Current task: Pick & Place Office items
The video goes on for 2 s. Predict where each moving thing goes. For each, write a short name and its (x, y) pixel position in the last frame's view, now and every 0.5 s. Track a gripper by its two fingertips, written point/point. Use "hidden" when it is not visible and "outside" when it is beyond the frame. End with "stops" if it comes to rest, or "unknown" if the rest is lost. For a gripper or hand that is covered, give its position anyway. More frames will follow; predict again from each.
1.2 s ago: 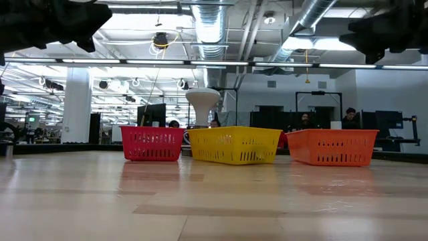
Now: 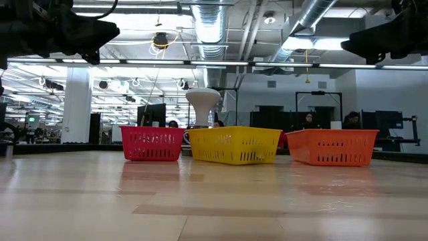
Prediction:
robot's right gripper: (350, 38)/(341, 44) (350, 40)/(342, 47) (378, 28)/(358, 41) (386, 31)/(362, 44) (391, 32)/(365, 45)

